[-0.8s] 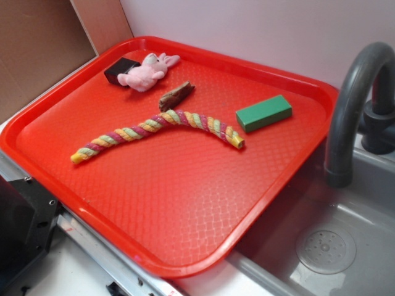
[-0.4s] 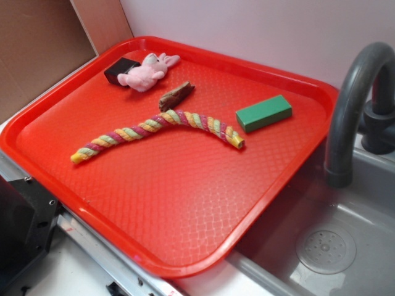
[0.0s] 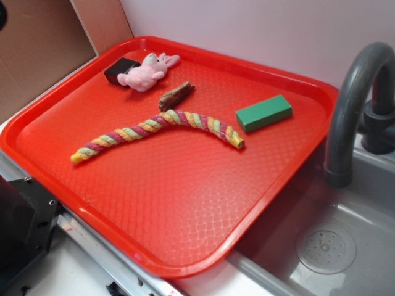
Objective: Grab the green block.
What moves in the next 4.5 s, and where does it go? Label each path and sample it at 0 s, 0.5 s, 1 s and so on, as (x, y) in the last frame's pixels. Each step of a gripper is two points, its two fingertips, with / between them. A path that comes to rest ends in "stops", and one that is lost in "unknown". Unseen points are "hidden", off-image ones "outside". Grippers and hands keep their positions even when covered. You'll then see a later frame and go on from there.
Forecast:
green block: (264, 113) (264, 113) (264, 113) (264, 113) (264, 113) (264, 113) (264, 113) (265, 114) (239, 91) (206, 51)
robot's right gripper: outside/(4, 21) (36, 17)/(67, 32) (105, 27)/(139, 46) (169, 50)/(205, 73) (214, 66)/(249, 90) (231, 86)/(264, 108) (248, 102)/(278, 126) (263, 108)/(286, 128) (252, 104)/(274, 120) (194, 29)/(220, 41)

